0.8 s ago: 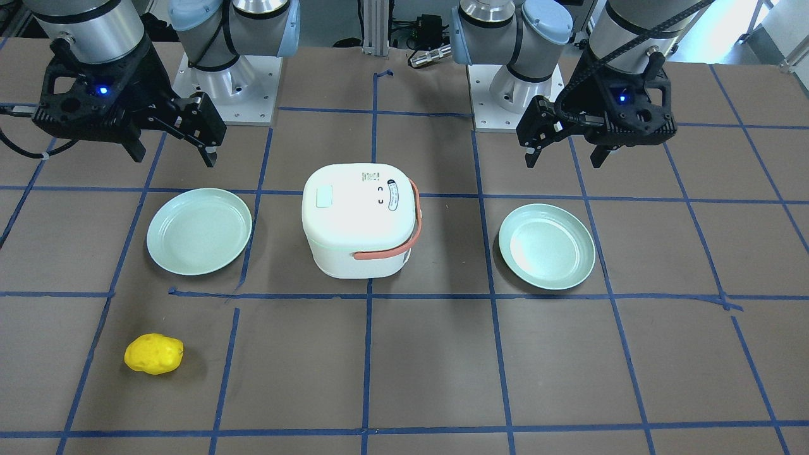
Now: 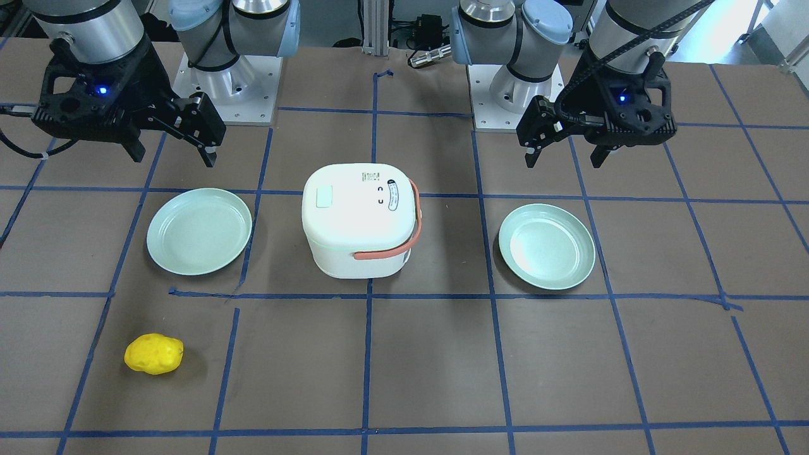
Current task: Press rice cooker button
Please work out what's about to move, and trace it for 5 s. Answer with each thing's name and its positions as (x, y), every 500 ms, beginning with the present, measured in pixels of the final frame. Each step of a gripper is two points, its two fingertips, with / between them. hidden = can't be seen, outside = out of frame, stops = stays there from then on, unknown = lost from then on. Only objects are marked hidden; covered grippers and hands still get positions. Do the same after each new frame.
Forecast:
robot's right gripper: (209, 163)/(144, 157) (210, 162)/(144, 156) (209, 163)/(143, 157) (208, 165)/(141, 161) (223, 160)/(160, 156) (263, 162)/(253, 161) (287, 166)/(287, 166) (310, 183)/(310, 183) (320, 194)/(320, 194) stops

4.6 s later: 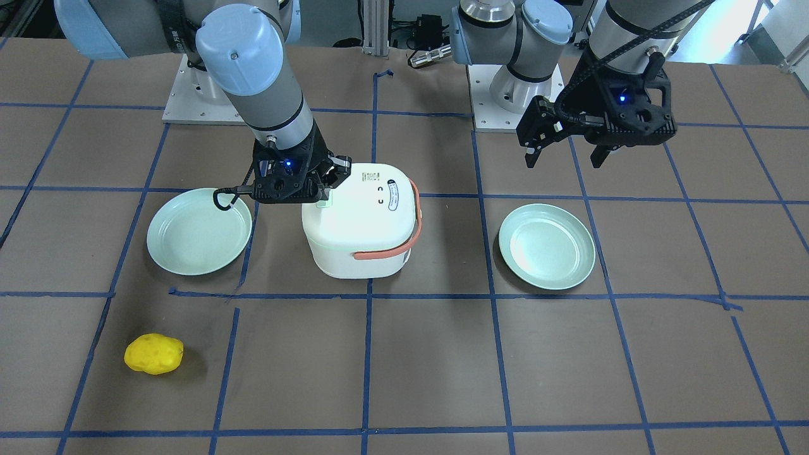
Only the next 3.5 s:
white rice cooker lid: (359, 205) (359, 204) (359, 203) (369, 196) (388, 184) (406, 172) stops
robot's right gripper: (323, 197)/(323, 197) (323, 200)/(323, 200) (322, 200)/(322, 200) (330, 194)/(306, 193) (303, 175)/(240, 167) (214, 178)/(147, 170) (194, 178)/(129, 168) (199, 177)/(134, 167)

